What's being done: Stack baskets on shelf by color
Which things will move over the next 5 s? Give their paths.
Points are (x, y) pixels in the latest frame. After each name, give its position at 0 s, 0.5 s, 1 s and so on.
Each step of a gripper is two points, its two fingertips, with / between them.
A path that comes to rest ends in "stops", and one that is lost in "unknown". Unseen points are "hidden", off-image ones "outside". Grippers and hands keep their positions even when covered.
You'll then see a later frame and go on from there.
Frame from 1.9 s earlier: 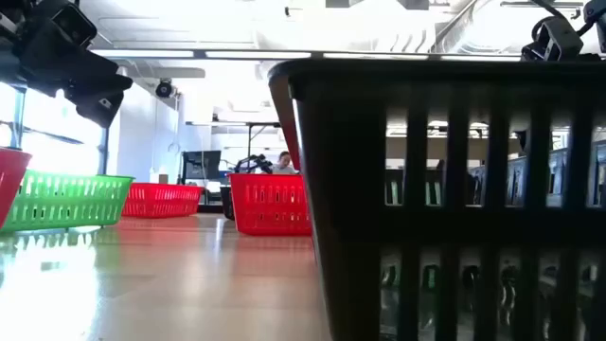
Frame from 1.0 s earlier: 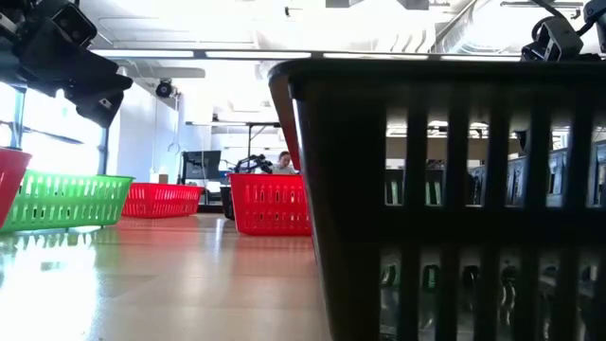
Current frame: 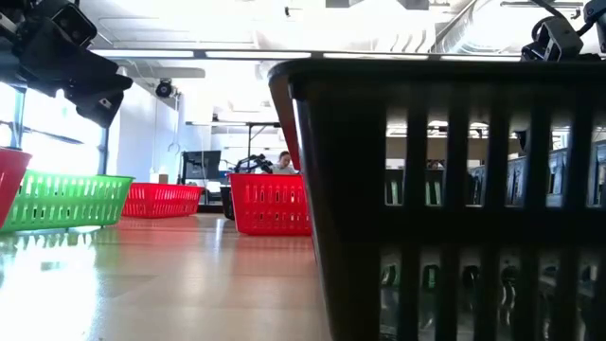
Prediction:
robot's left gripper: (131, 83)/(120, 72) (131, 83)/(120, 72) (131, 83)/(120, 72) (131, 83)/(120, 72) (131, 83)/(120, 71) (134, 85)/(124, 73) (140, 89)/(132, 76) stops
robot's right gripper: (464, 104)/(463, 118) (464, 105)/(463, 118) (464, 104)/(463, 118) (464, 103)/(462, 117) (464, 36)/(462, 55) outside/(443, 15) (413, 17)/(408, 34) (411, 86)/(403, 99) (415, 151)/(406, 160) (428, 201)/(417, 206) (423, 205)/(422, 206)

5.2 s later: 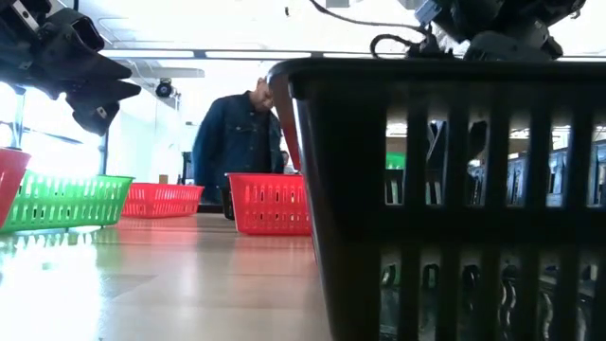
green plastic basket: (415, 188) (415, 142) (422, 83) (449, 61) (472, 80) hidden hidden (475, 123) stops
robot's left gripper: (140, 90)/(133, 77) (140, 90)/(133, 77) (140, 90)/(133, 77) (142, 91)/(136, 79) (145, 92)/(139, 80) (145, 92)/(139, 80) (145, 92)/(139, 80) (145, 92)/(139, 80) (145, 92)/(139, 80) (145, 93)/(140, 80) (148, 94)/(144, 82)
robot's right gripper: (422, 191)/(422, 191) (411, 107)/(411, 107) (426, 58)/(426, 58) (463, 56)/(463, 56) (491, 79)/(491, 79) (497, 89)/(497, 89) (502, 104)/(502, 104) (497, 123)/(497, 123) stops

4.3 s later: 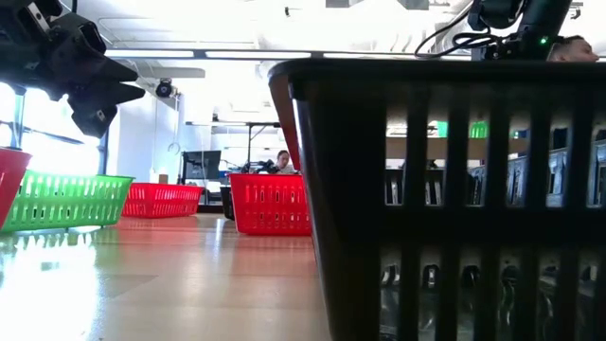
robot's left gripper: (145, 93)/(139, 80) (146, 93)/(141, 80) (148, 94)/(145, 82) (148, 94)/(145, 82) (149, 95)/(146, 83) (158, 63)/(155, 49) outside outside (243, 31)/(240, 16) (268, 99)/(266, 87) (288, 141)/(287, 135)
robot's right gripper: (499, 125)/(499, 125) (500, 125)/(498, 124) (500, 125)/(496, 123) (495, 112)/(490, 108) (498, 86)/(495, 85) (473, 32)/(476, 40) (456, 17)/(461, 27) (450, 20)/(456, 28) (441, 30)/(446, 39) stops

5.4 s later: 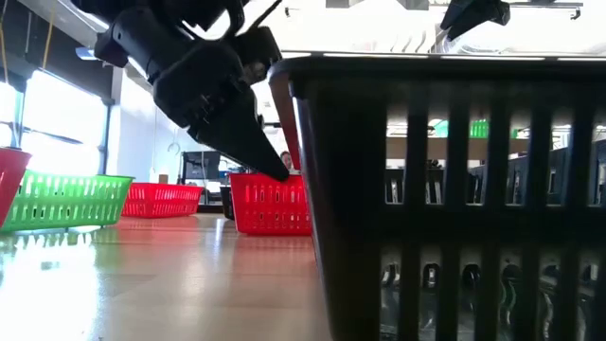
red plastic basket: (278, 204) (275, 204) (279, 173) (287, 53) (302, 37) (316, 21) hidden hidden hidden hidden hidden
robot's left gripper: (287, 183)/(286, 182) (278, 197)/(277, 198) (285, 147)/(285, 147) (286, 29)/(286, 29) outside (318, 16)/(318, 16) (347, 64)/(347, 64) (355, 92)/(355, 92) (356, 106)/(356, 106) (351, 110)/(351, 110) (351, 109)/(352, 110)

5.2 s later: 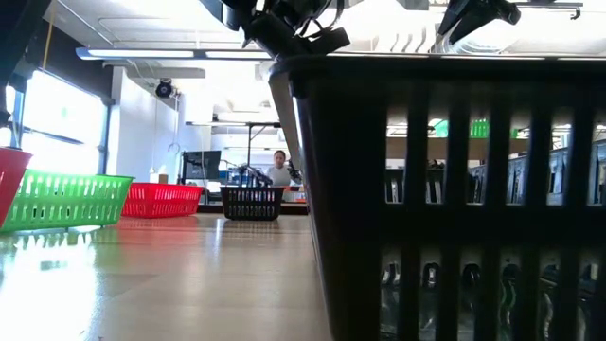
black plastic basket: hidden hidden hidden hidden hidden hidden hidden hidden (524, 138) (469, 59) (427, 47)
robot's left gripper: (349, 109)/(351, 111) (344, 79)/(348, 82) (315, 30)/(320, 29) (289, 14)/(292, 12) (283, 21)/(285, 18) (282, 22)/(284, 20) (282, 22)/(284, 20) (281, 23)/(283, 21) (277, 26)/(280, 25) (258, 46)/(262, 45) (234, 64)/(238, 62)
robot's right gripper: (439, 36)/(447, 43) (442, 31)/(449, 40) (483, 29)/(488, 41) (523, 44)/(521, 54) (539, 43)/(530, 52) (570, 117)/(554, 122) (601, 195)/(581, 194) outside/(604, 211) (560, 139)/(560, 139) (481, 30)/(481, 30) (430, 29)/(430, 29)

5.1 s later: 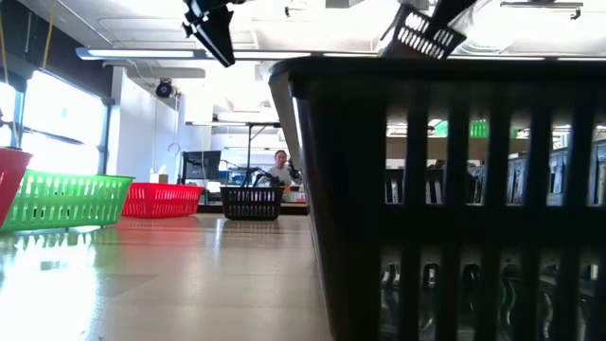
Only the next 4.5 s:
black plastic basket: (419, 47) hidden (417, 119) (417, 120) (417, 123) stops
robot's left gripper: (228, 66)/(232, 65) (221, 69)/(225, 68) (221, 69)/(225, 68) (222, 69)/(226, 67) (222, 69)/(225, 67) (210, 73)/(213, 72) (181, 92)/(180, 90) (150, 128)/(144, 127) (147, 151)/(140, 152) (135, 183)/(123, 185)
robot's right gripper: (427, 39)/(427, 39) (425, 93)/(425, 93) (428, 111)/(428, 111) (430, 114)/(430, 114) (426, 113)/(423, 113) (434, 93)/(432, 93) (431, 86)/(430, 87) stops

